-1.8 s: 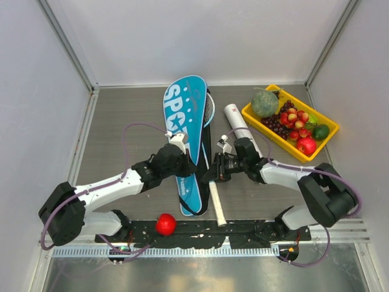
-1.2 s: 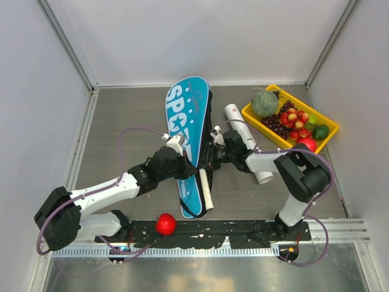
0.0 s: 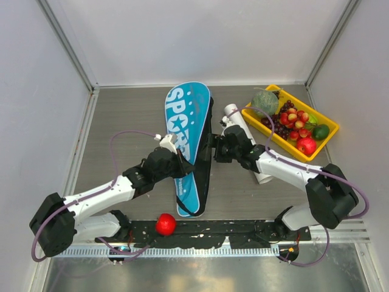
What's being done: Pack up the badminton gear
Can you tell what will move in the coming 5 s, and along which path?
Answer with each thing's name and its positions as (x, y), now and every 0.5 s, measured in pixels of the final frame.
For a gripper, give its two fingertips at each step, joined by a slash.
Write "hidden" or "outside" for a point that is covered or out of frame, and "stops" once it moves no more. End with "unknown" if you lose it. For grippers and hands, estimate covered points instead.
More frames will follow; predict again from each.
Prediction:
blue racket bag: (190, 143) (187, 144) (184, 145) (181, 146) (180, 146) (182, 145) (190, 138) (198, 132) (181, 145) (170, 154) (169, 154)
robot's left gripper: (194, 167)/(194, 167) (191, 169)/(191, 169) (194, 174)/(194, 174) (196, 175)/(196, 175) (196, 175)/(196, 175) (197, 176)/(197, 176) (193, 167)/(203, 166) (153, 130)/(172, 125) (103, 129)/(117, 112) (101, 129)/(112, 112) (100, 135)/(110, 118)
robot's right gripper: (199, 156)/(214, 158) (200, 145)/(216, 147) (196, 145)/(212, 148) (197, 144)/(210, 149) (196, 140)/(209, 145) (190, 148)/(201, 151) (197, 148)/(198, 148) (198, 130)/(199, 130) (184, 146)/(184, 146) (181, 146)/(182, 145) (178, 154)/(178, 153)

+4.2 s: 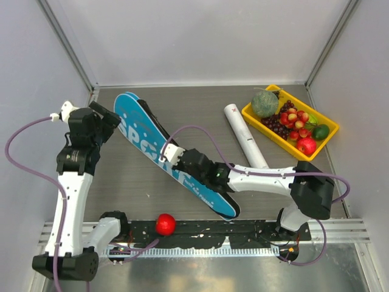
blue racket bag: (170, 154) (170, 154) (169, 155) (169, 156) (169, 158) (169, 158) (173, 160) (179, 167) (181, 171) stops
robot's left gripper: (103, 131)/(116, 114) (98, 120)/(108, 102) (96, 140)/(105, 122) (97, 150)/(104, 136) (103, 158)/(110, 146) (103, 156)/(105, 151) (109, 153)/(109, 152) (115, 152)/(115, 152) (117, 157)/(117, 157) (117, 160)/(117, 160) (117, 160)/(117, 160)
robot's right gripper: (180, 152)/(181, 152) (180, 142)/(180, 141) (176, 162)/(177, 161) (179, 167)/(179, 166) (179, 169)/(179, 168) (178, 171)/(178, 170) (169, 181)/(173, 170) (138, 153)/(142, 147) (130, 162)/(133, 158) (124, 164)/(126, 160) (122, 164)/(124, 160)

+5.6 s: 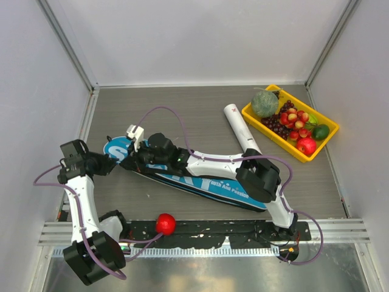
blue racket bag: (182, 174) (182, 174) (181, 174) (180, 173) (175, 167) (170, 157) stops
robot's left gripper: (117, 160)/(117, 160) (117, 161)/(117, 160) (116, 161)/(116, 160) (111, 157)/(111, 157) (108, 153)/(108, 153) (106, 141)/(106, 141) (105, 128)/(105, 128) (107, 125)/(107, 125) (107, 126)/(108, 125) stops
robot's right gripper: (122, 163)/(122, 163) (122, 165)/(123, 163) (123, 163)/(123, 163) (138, 162)/(138, 162) (165, 164)/(165, 164) (199, 159)/(199, 159) (225, 165)/(226, 165) (201, 173)/(211, 164) (200, 160)/(202, 158) (194, 157)/(201, 152) (188, 165)/(199, 156)

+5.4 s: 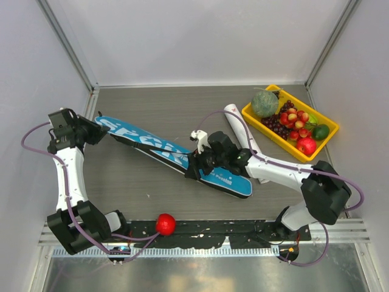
blue racket bag: (171, 156) (171, 156) (171, 156) (174, 156) (176, 155) (174, 148) (168, 147) (164, 146) (158, 146) (156, 145) (153, 144)
robot's left gripper: (109, 128)/(109, 128) (109, 128)/(109, 128) (109, 128)/(109, 128) (109, 129)/(109, 129) (115, 133)/(115, 133) (109, 124)/(109, 124) (108, 120)/(117, 106) (123, 146)/(136, 131) (162, 171)/(171, 158) (176, 171)/(181, 164) (176, 164)/(176, 163)
robot's right gripper: (186, 176)/(194, 168) (187, 174)/(191, 170) (188, 173)/(189, 172) (191, 170)/(191, 170) (211, 168)/(211, 168) (229, 170)/(229, 170) (227, 177)/(227, 177) (217, 179)/(217, 179) (202, 178)/(203, 177) (202, 175)/(202, 175) (220, 178)/(220, 178)

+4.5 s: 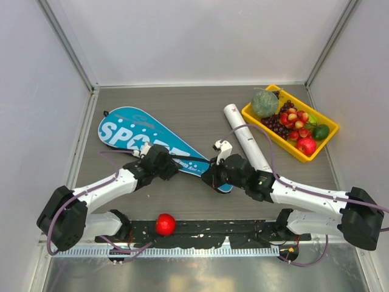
blue racket bag: (156, 145) (153, 144) (149, 143) (148, 142) (149, 140) (150, 140) (152, 139) (155, 139) (155, 140) (151, 139) (148, 139)
robot's left gripper: (177, 170)/(181, 166) (175, 161)/(175, 161) (175, 160)/(175, 160) (175, 156)/(175, 156) (176, 154)/(176, 154) (179, 148)/(179, 148) (180, 149)/(180, 149) (180, 149)/(180, 148) (180, 151)/(180, 150) (172, 147)/(172, 147) (173, 146)/(173, 146)
robot's right gripper: (202, 175)/(203, 175) (224, 178)/(225, 178) (215, 181)/(221, 178) (204, 183)/(212, 179) (202, 171)/(214, 167) (202, 176)/(212, 172) (199, 170)/(213, 167) (198, 160)/(210, 159) (206, 158)/(206, 157) (222, 164)/(222, 164) (227, 171)/(227, 171)

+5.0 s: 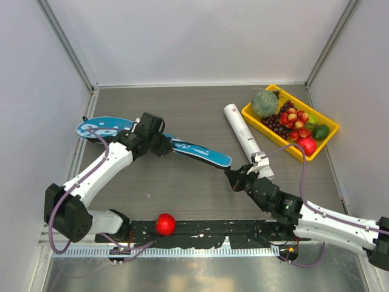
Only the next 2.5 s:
robot's left gripper: (173, 146)/(173, 146) (172, 145)/(172, 145) (172, 146)/(172, 146) (167, 155)/(167, 154) (159, 151)/(169, 137) (157, 140)/(171, 143)
robot's right gripper: (227, 170)/(228, 170) (223, 175)/(223, 174) (218, 184)/(219, 183) (231, 173)/(235, 173) (226, 162)/(246, 158) (246, 157)/(267, 153)

